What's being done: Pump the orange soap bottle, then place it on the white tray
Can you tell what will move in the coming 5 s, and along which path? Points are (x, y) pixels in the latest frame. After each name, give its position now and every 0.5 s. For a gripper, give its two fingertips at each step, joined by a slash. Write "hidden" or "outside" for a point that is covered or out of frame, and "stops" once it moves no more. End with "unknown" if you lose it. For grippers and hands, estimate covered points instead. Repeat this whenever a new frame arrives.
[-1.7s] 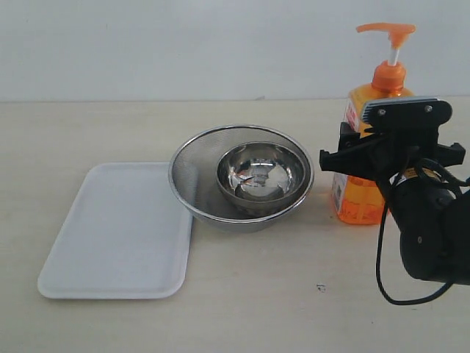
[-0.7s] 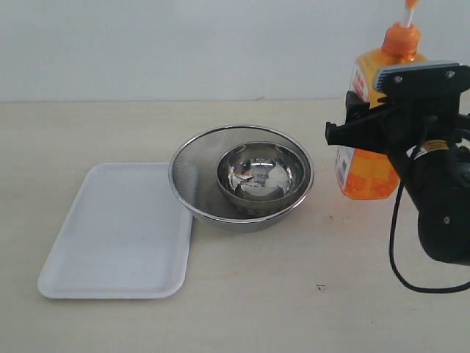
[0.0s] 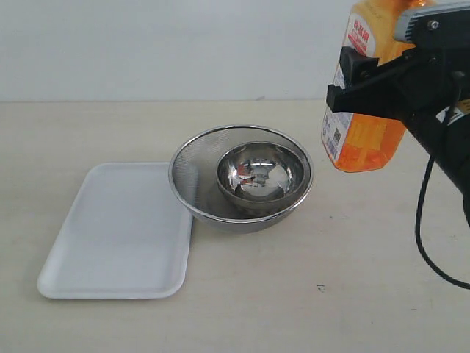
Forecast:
orange soap pump bottle: (378, 66) (303, 45) (219, 26) (146, 37) (101, 68) (105, 108) (110, 137) (119, 145) (121, 148) (116, 151) (110, 153)
robot's right gripper: (345, 52)/(402, 43) (283, 31)/(338, 18) outside outside (49, 41)/(109, 27) (56, 80)/(112, 69) (78, 117)/(130, 106) (89, 129)/(140, 120) (94, 130)/(145, 124) (87, 135)/(138, 124) (73, 142)/(140, 127)

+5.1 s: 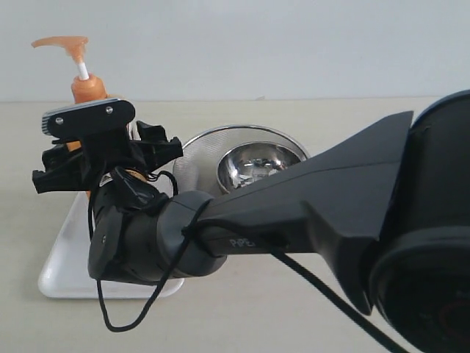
robot's right gripper: (70, 140)/(137, 125) (60, 121)/(131, 105) (40, 117)/(117, 94) (51, 110)/(122, 91) (8, 126)/(91, 87) (117, 83)/(184, 55) (355, 34)/(377, 27) (389, 74)/(398, 71) outside outside outside

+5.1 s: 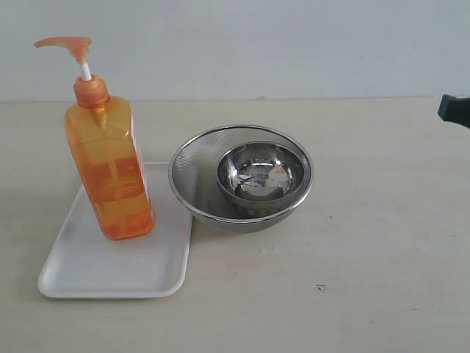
robot's left gripper: outside outside outside (35, 90)/(39, 91) (58, 189)/(62, 189) (91, 191)/(94, 192) (46, 183)/(119, 191) (81, 178)/(154, 187) (79, 164)/(153, 175) (89, 160)/(162, 165) (68, 162)/(143, 160)

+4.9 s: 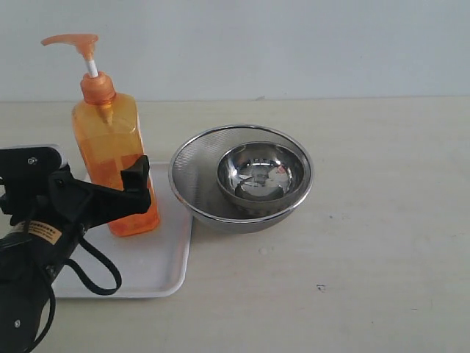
orange soap pump bottle: (115, 150) (115, 150) (115, 150) (115, 150) (112, 149) (109, 149) (106, 149) (103, 152) (100, 154) (95, 154) (93, 154)
robot's left gripper: (68, 164)/(142, 162) (75, 151)/(149, 147) (76, 150)/(151, 152) (81, 146)/(155, 148) (90, 145)/(145, 149) (92, 143)/(145, 149) (83, 143)/(136, 149) (77, 150)/(129, 155) (76, 151)/(129, 156) (67, 153)/(120, 155) (66, 154)/(122, 156)

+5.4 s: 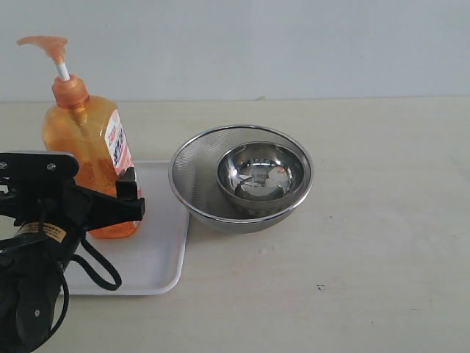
robot's left gripper: (58, 167)/(131, 171) (61, 167)/(134, 173) (47, 156)/(127, 161) (52, 169)/(129, 180) (94, 190)/(160, 210) (133, 235)/(184, 269) (133, 230)/(177, 262) (82, 168)/(85, 170) outside outside outside

